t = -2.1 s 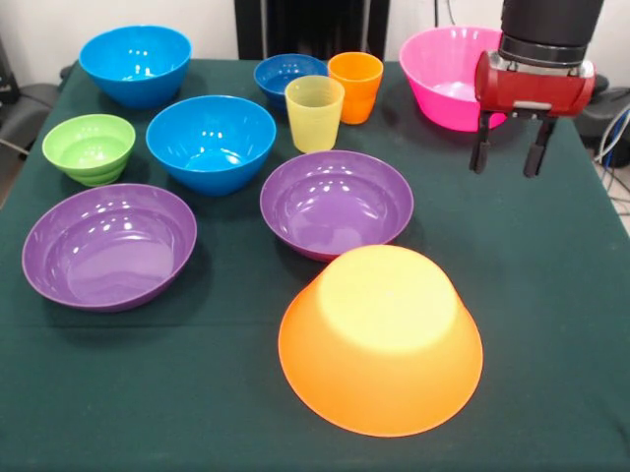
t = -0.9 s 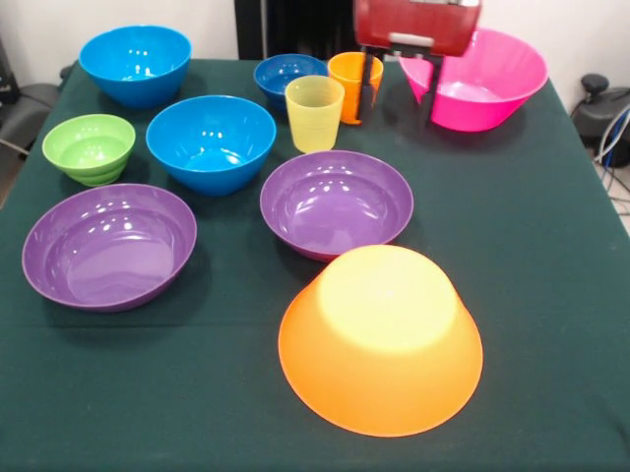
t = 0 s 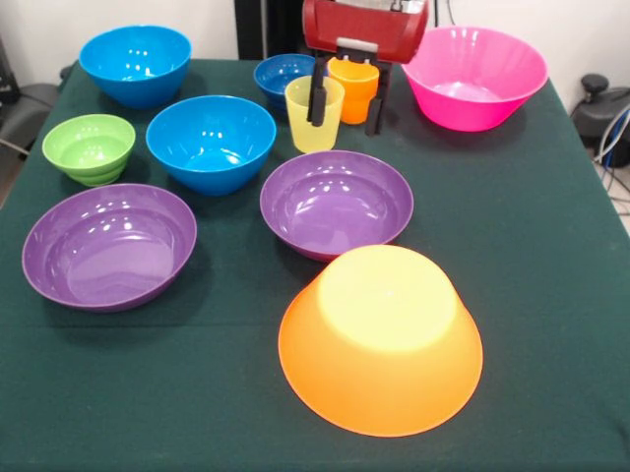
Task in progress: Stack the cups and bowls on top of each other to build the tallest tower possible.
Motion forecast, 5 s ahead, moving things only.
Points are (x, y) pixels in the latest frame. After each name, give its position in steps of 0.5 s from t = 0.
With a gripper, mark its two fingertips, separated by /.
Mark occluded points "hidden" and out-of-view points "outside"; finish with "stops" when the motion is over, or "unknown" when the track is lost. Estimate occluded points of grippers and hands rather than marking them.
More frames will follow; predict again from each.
light blue bowl: (211, 145) (211, 145) (211, 145) (211, 145) (211, 145) (211, 145) (211, 145) (211, 145) (204, 145) (186, 147) (186, 147)
red robot gripper: (315, 124)/(372, 134) (291, 130)/(348, 139) (272, 134)/(329, 145) (265, 147)/(320, 158) (257, 161)/(309, 172) (235, 164)/(285, 174) (207, 158)/(256, 170) (175, 152)/(221, 164) (156, 148)/(197, 161) (153, 147)/(193, 160) (165, 148)/(203, 161)

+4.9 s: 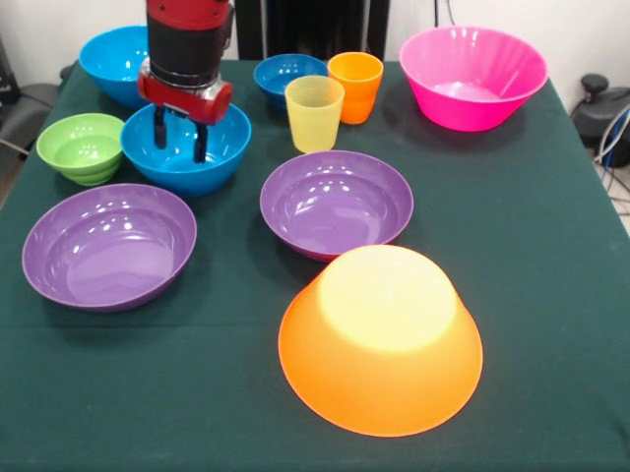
light blue bowl: (186, 147) (187, 147) (192, 149) (192, 149) (192, 149) (192, 149) (191, 149) (156, 134) (130, 138) (140, 142) (176, 128)
small green bowl: (84, 148) (84, 148) (84, 148) (84, 148) (84, 148) (84, 148) (84, 148) (54, 145) (30, 147) stops
red robot gripper: (160, 147)/(199, 161) (180, 149)/(219, 162) (188, 150)/(229, 163) (198, 149)/(241, 162) (211, 154)/(256, 164) (220, 157)/(265, 166) (207, 152)/(251, 164) (194, 147)/(210, 156) (177, 146)/(193, 153) (186, 144)/(201, 152) (223, 125)/(238, 133)

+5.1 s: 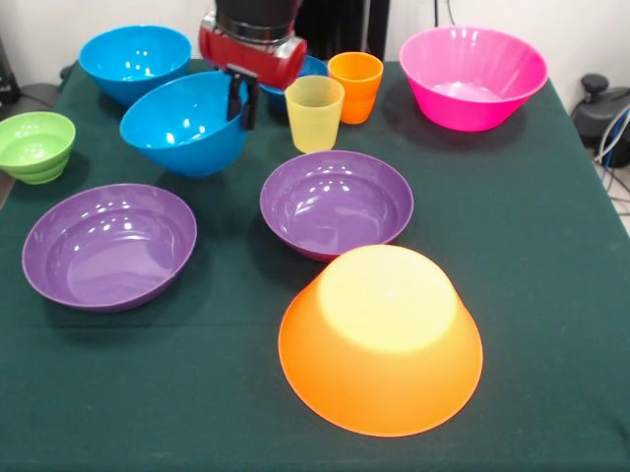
light blue bowl: (185, 124) (232, 122) (254, 150) (281, 169) (348, 187) (394, 222) (403, 246) (407, 265) (400, 272) (389, 272) (380, 262)
red robot gripper: (232, 121)/(247, 129) (289, 114)/(305, 122) (317, 138)/(335, 147) (352, 156)/(373, 165) (422, 178)/(443, 186) (466, 223)/(486, 228) (476, 255)/(498, 259) (481, 280)/(504, 285) (476, 286)/(499, 291) (464, 279)/(487, 284) (454, 264)/(477, 269)

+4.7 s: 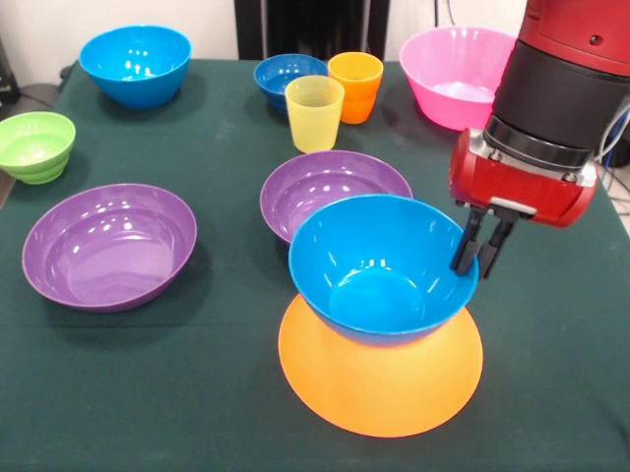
light blue bowl: (384, 269) (378, 257) (375, 249) (377, 249) (377, 249) (377, 249) (377, 250) (380, 252) (384, 254) stops
red robot gripper: (459, 272)/(481, 277) (451, 259)/(473, 264) (447, 251)/(470, 256) (449, 251)/(471, 256) (449, 251)/(471, 256) (449, 252)/(471, 256) (450, 253)/(471, 258) (454, 259)/(475, 264) (455, 264)/(484, 271) (448, 264)/(509, 277) (460, 269)/(528, 283)

